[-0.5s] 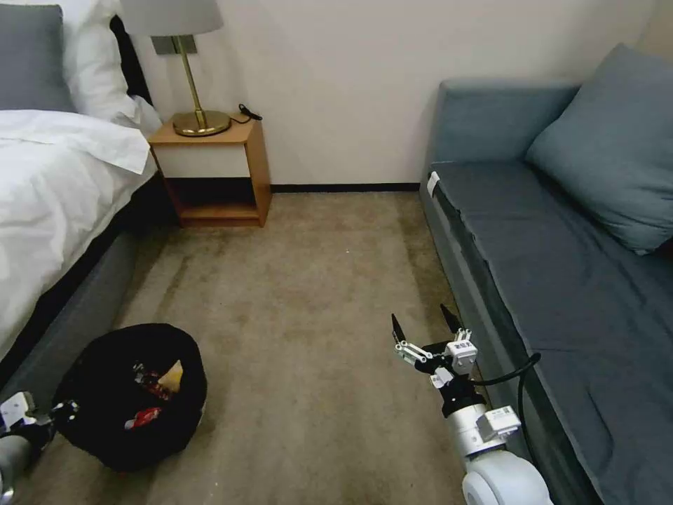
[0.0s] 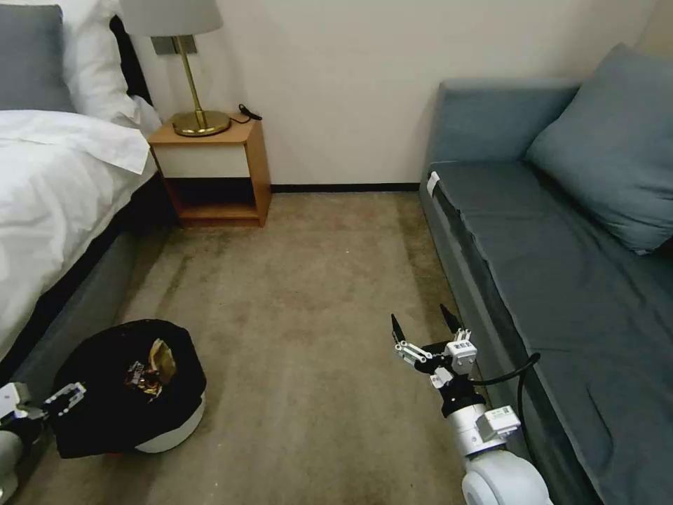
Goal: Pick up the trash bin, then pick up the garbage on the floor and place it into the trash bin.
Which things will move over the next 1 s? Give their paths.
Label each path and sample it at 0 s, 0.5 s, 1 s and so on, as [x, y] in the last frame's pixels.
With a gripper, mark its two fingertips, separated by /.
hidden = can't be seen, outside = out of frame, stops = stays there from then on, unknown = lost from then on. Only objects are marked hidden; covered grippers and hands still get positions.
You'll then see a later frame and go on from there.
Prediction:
robot's left gripper: [58, 399]/[89, 378] [51, 384]/[105, 361] [116, 334]/[179, 330]

